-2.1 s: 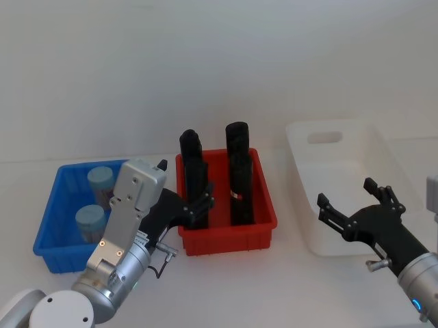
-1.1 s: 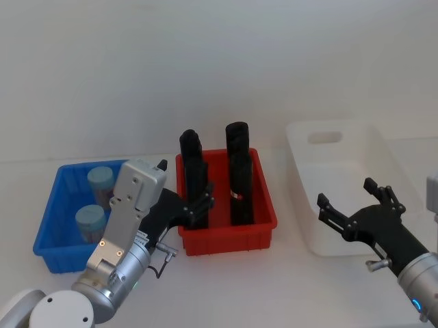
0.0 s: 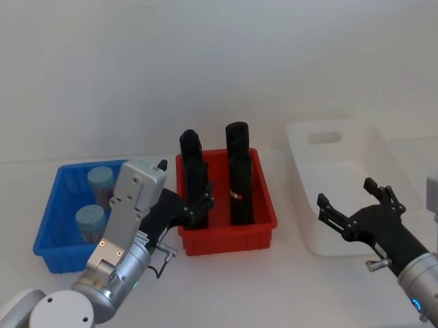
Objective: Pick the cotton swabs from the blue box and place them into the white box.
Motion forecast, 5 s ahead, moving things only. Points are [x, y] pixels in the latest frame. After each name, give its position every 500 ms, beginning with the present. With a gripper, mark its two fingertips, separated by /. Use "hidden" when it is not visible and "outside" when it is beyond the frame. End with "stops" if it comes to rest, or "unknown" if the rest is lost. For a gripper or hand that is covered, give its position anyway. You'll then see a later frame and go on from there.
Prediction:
cotton swab jar with blue lid: [92, 223] [92, 223] [92, 223] hidden hidden [90, 223] [85, 223] [84, 223] [96, 223] [101, 196] [119, 178]
blue plastic box: [94, 216] [94, 216] [94, 216] [94, 216] [94, 216] [94, 216] [94, 216] [94, 215] [103, 215] stops
robot's left gripper: [164, 166]/[208, 187] [159, 166]/[203, 185] [134, 175]/[178, 190] [105, 184]/[148, 196] [88, 194]/[129, 204] [77, 205]/[116, 212] [59, 206]/[98, 212] [69, 210]/[95, 213] [84, 208]/[109, 212] [89, 176]/[116, 184] [107, 152]/[134, 165]

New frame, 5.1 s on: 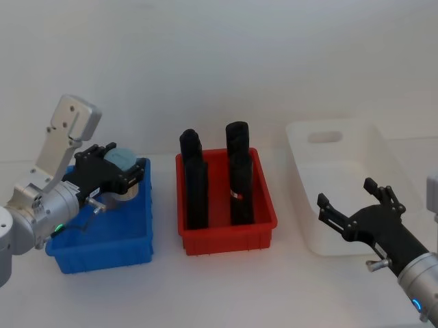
cotton swab jar with blue lid: [123, 174] [164, 174] [210, 173] [238, 171] [251, 171] [255, 170] stops
robot's left gripper: [113, 150]/[140, 164] [157, 150]/[181, 167] [209, 145]/[231, 165] [242, 142]/[262, 163] [252, 141]/[272, 163] [255, 141]/[274, 162] stops
robot's right gripper: [321, 198]/[365, 182] [321, 198]/[365, 182] [321, 198]/[365, 182] [321, 198]/[365, 182] [321, 198]/[365, 182] [321, 198]/[365, 182] [318, 198]/[362, 182] [296, 205]/[336, 183] [273, 210]/[310, 184] [260, 206]/[297, 179] [249, 201]/[285, 173]

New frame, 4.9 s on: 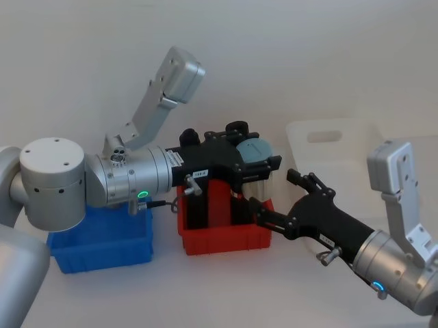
cotton swab jar with blue lid: [255, 170] [255, 170] [254, 170] [254, 169] [259, 168] [285, 162] [313, 157] [334, 154] [335, 172] [327, 211] [326, 219]
robot's right gripper: [250, 202]/[287, 174] [243, 197]/[279, 170] [238, 193]/[270, 169] [239, 188]/[261, 171] [242, 186]/[265, 169] [267, 179]/[291, 164] [310, 166]/[336, 156] [324, 164]/[348, 156] [322, 171]/[347, 165] [318, 171]/[354, 161] [325, 151]/[363, 141]

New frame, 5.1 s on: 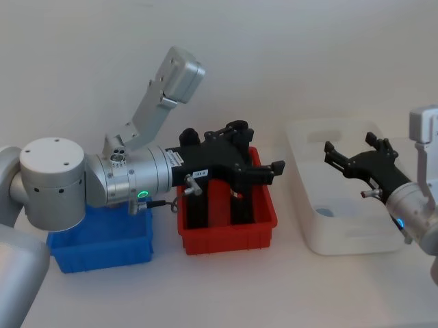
robot's left gripper: [250, 136]/[280, 168] [250, 137]/[279, 168] [235, 142]/[267, 172] [215, 148]/[251, 177] [194, 155]/[234, 181] [173, 163]/[216, 185] [164, 166]/[208, 187] stops
robot's right gripper: [327, 146]/[367, 136] [335, 135]/[377, 125] [332, 154]/[374, 142] [326, 178]/[369, 164] [321, 198]/[365, 182] [321, 198]/[365, 182] [321, 198]/[365, 182] [321, 198]/[365, 182] [318, 197]/[361, 181] [302, 194]/[342, 175] [276, 186]/[311, 165]

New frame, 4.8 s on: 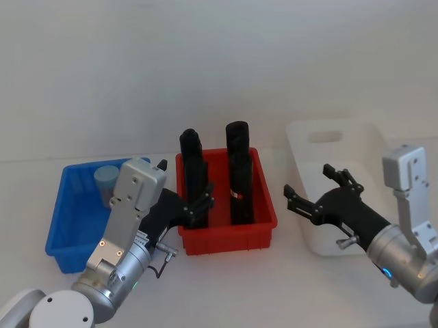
black roll of bags with red label: [241, 189] [241, 189] [241, 189] [241, 189] [240, 189] [240, 178] [249, 151] [281, 131] [317, 135] [348, 145] [357, 181]
robot's right gripper: [286, 190]/[324, 169] [260, 181]/[293, 159] [240, 175]/[270, 153] [226, 174]/[255, 153] [221, 173]/[242, 157] [223, 158]/[236, 148] [236, 124]/[248, 117] [275, 100]/[288, 94] [319, 99]/[334, 94] [342, 111]/[357, 107] [346, 122]/[373, 115]

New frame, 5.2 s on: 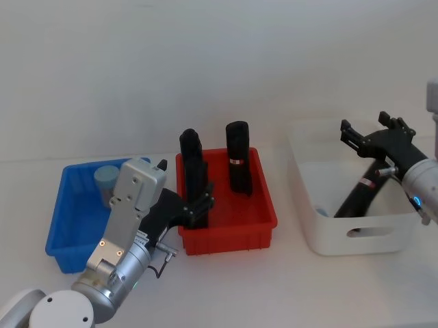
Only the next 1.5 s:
black roll of bags with red label: [360, 195] [339, 193] stops

